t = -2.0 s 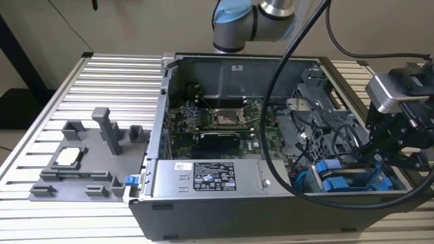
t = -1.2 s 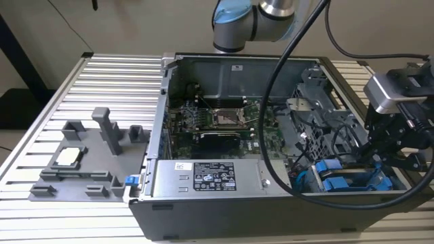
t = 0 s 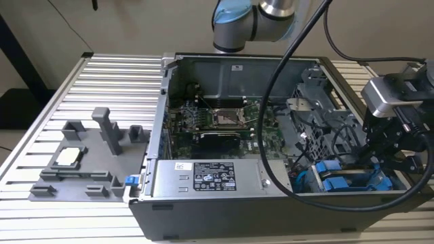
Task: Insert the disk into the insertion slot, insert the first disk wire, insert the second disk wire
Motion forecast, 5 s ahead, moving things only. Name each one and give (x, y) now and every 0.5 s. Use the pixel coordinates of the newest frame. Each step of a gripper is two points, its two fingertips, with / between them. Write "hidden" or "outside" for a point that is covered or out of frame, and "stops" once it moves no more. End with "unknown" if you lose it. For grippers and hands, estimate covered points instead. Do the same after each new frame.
gripper: (361, 155)/(364, 160) (361, 156)/(363, 161) (360, 156)/(363, 161) (360, 157)/(363, 162) (361, 160)/(363, 165) (360, 162)/(362, 167) (359, 163)/(361, 168) (359, 163)/(361, 168) (358, 160)/(363, 169) (364, 154)/(369, 163) (370, 147)/(375, 157)

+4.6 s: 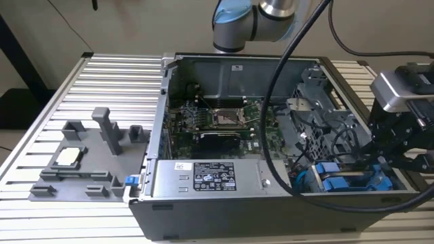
gripper: (366, 152)/(370, 161) (371, 147)/(376, 156) (373, 144)/(378, 153) (373, 144)/(378, 153) (372, 143)/(377, 152) (366, 138)/(371, 147) (364, 133)/(368, 141) (365, 129)/(369, 137) (360, 125)/(364, 134) (354, 124)/(359, 133) (342, 123)/(346, 132)

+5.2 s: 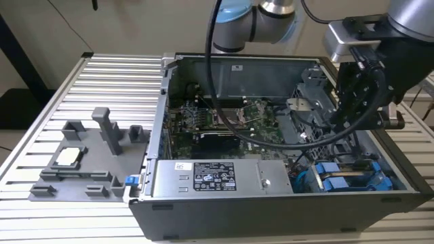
gripper: (336, 122)/(340, 130) (328, 121)/(332, 128) (326, 122)/(330, 130) (323, 122)/(327, 129) (323, 124)/(327, 131) (322, 125)/(327, 132) (322, 125)/(327, 132) (323, 127)/(325, 130) (324, 127)/(325, 130) (324, 128)/(326, 130) (329, 131)/(331, 134)

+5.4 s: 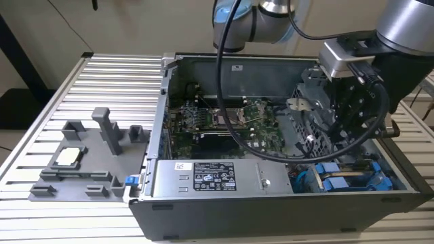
black disk wire with connector: (317, 126) (319, 127) (322, 128) (324, 129) (325, 130) (327, 131) (328, 132) stops
gripper: (333, 135)/(335, 138) (336, 139)/(337, 141) (338, 141)/(339, 144) (342, 143)/(344, 146) (345, 146)/(347, 149) (349, 149)/(351, 152) (351, 152)/(353, 155) stops

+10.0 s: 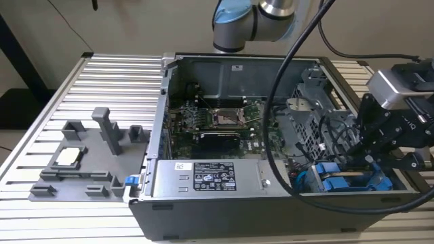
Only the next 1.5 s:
gripper: (353, 153)/(357, 161) (359, 146)/(364, 153) (363, 141)/(368, 149) (363, 141)/(368, 149)

